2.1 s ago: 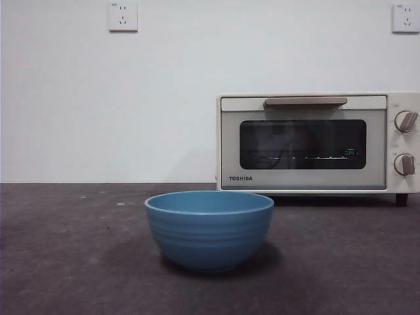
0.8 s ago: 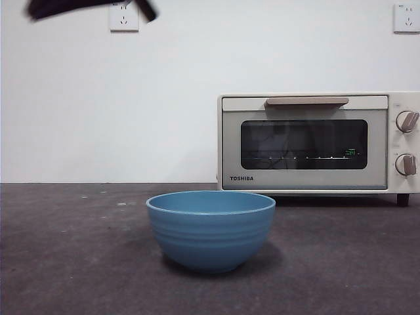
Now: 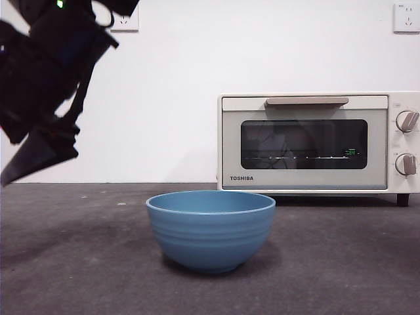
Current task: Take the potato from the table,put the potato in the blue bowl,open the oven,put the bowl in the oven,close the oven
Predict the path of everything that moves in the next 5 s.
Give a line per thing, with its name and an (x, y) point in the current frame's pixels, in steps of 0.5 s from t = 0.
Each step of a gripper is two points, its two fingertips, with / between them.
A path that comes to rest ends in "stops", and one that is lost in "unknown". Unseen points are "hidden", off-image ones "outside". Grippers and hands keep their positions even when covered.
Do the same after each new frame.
brown potato: hidden hidden hidden (52, 111) (168, 16) (242, 59) (233, 155) (217, 190) (217, 204) (217, 220) (217, 222)
left gripper: outside outside outside outside outside outside outside outside outside (125, 53)/(128, 49) (221, 46)/(225, 42)
right gripper: (0, 171)/(1, 184) (0, 214)/(0, 225) (0, 226)/(1, 231) (41, 108)/(69, 121) (145, 10)/(199, 20) (220, 56)/(283, 65) (207, 156)/(274, 166) (189, 192)/(256, 200) (244, 125)/(297, 132) (329, 16)/(363, 22) outside

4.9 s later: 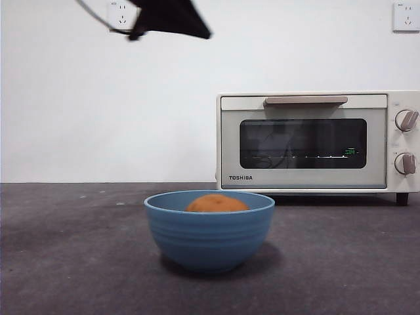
oven door with glass window: (304, 142) (304, 142) (304, 142) (304, 142) (305, 142) (310, 147) (318, 165) (324, 186) (325, 193) stops
left gripper: (207, 38)/(211, 34) (274, 74)/(278, 71) (276, 89)/(278, 85) (281, 95)/(284, 91) (294, 99)/(298, 95) (306, 115)/(310, 111) (331, 153)/(335, 149) (349, 174)/(354, 171) (310, 66)/(317, 63) outside outside
right gripper: outside (418, 91)/(419, 96) (400, 84)/(405, 90) (395, 82)/(400, 88) (398, 86)/(403, 93) outside outside outside outside (348, 0)/(379, 11) (254, 116)/(290, 132)

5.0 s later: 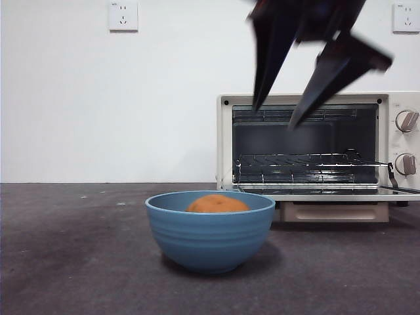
brown potato: (217, 222) (217, 222) (232, 215) (278, 134) (315, 121) hidden (310, 138) hidden hidden hidden hidden
blue bowl: (210, 230) (210, 230) (226, 223) (274, 141) (313, 126) (314, 142) (310, 144) stops
left gripper: outside outside outside outside outside outside outside outside outside (192, 68)/(199, 63) (208, 169)/(212, 165)
right gripper: (255, 112)/(290, 129) (253, 208)/(291, 215) (280, 213)/(287, 216) (318, 135)/(322, 137) (347, 128)/(351, 132) (345, 145)/(349, 147) (336, 135)/(345, 140) (343, 103)/(355, 107) (364, 40)/(377, 43) outside outside

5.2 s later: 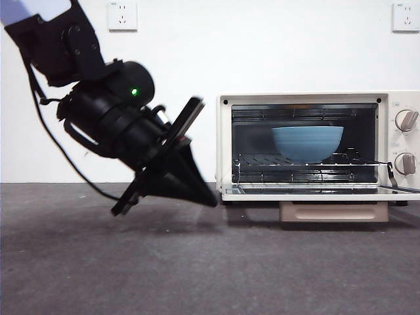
blue bowl: (308, 144) (308, 144) (308, 144) (308, 143) (307, 140) (303, 135) (299, 136) stops
oven door with glass window: (325, 193) (325, 193) (325, 193) (325, 192) (325, 182) (315, 154) (306, 142) stops
left gripper: (214, 206)/(217, 202) (207, 211)/(210, 207) (213, 212)/(217, 209) (225, 209)/(228, 206) (231, 197)/(233, 193) (251, 140)/(253, 137) (257, 108)/(259, 105) (252, 87)/(254, 84) (249, 63)/(251, 60) outside outside

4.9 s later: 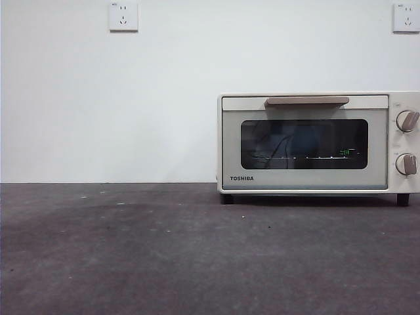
right gripper: outside (367, 43)/(371, 46) (363, 38)/(367, 40) (362, 36)/(366, 39) (362, 36)/(366, 39) (363, 37)/(366, 39) (368, 31)/(372, 34) (379, 20)/(383, 23) outside outside outside

